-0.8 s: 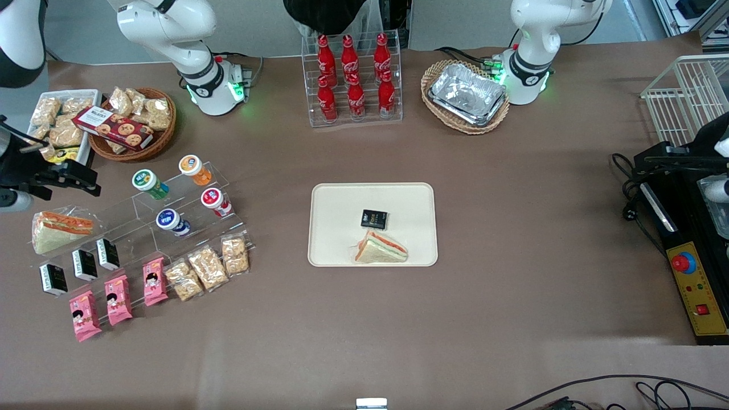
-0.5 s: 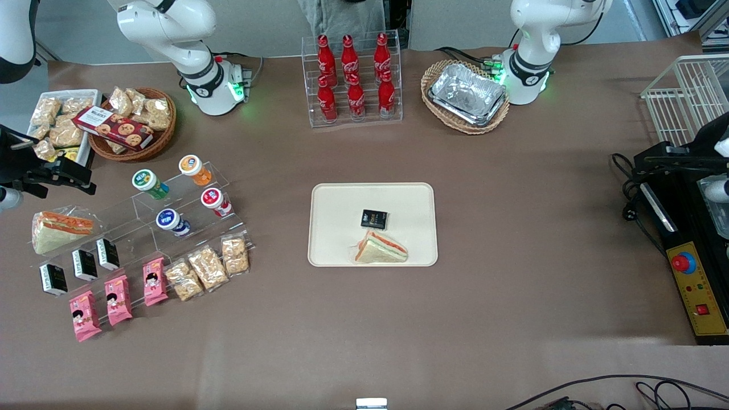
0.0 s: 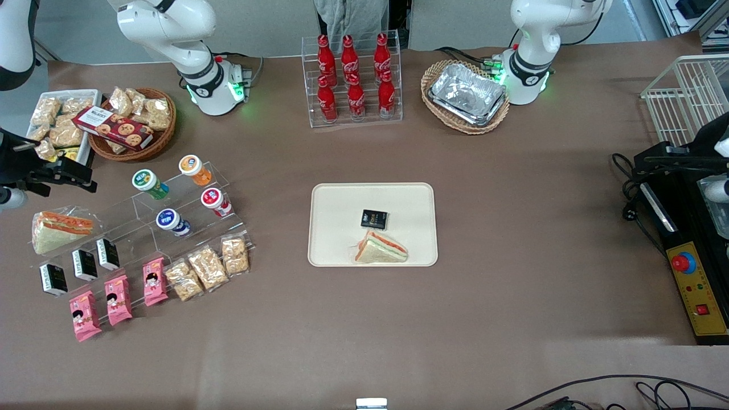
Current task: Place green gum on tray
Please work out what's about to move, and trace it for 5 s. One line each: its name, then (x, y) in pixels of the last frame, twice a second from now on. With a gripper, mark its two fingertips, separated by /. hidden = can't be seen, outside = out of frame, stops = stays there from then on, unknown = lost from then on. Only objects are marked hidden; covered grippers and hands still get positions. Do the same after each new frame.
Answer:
green gum bottle: (149, 183) (149, 183) (149, 183) (149, 183) (149, 183) (149, 183) (149, 183) (147, 184) (129, 177) (110, 146) (217, 164)
gripper: (53, 192)/(95, 188) (55, 163)/(92, 158) (61, 162)/(97, 157) (84, 168)/(119, 165) (108, 176)/(141, 173) (121, 181)/(152, 178) (132, 182)/(162, 179) (139, 184)/(159, 182) (111, 175)/(132, 173) (85, 138)/(111, 136) (214, 142)/(238, 144)

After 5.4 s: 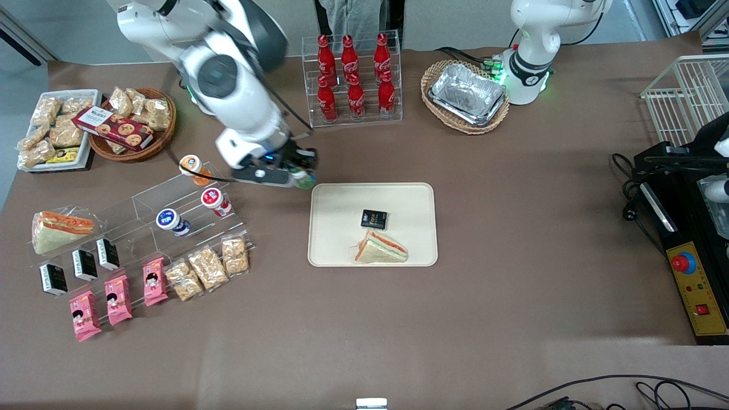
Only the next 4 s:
green gum bottle: (303, 178) (311, 183) (319, 189) (328, 194) stops
gripper: (290, 169)/(311, 170) (309, 175)/(328, 176) (316, 187)/(334, 186) (321, 193)/(339, 192) (310, 196)/(339, 196) (251, 194)/(286, 196) (150, 191)/(192, 193) (60, 182)/(103, 183) unknown

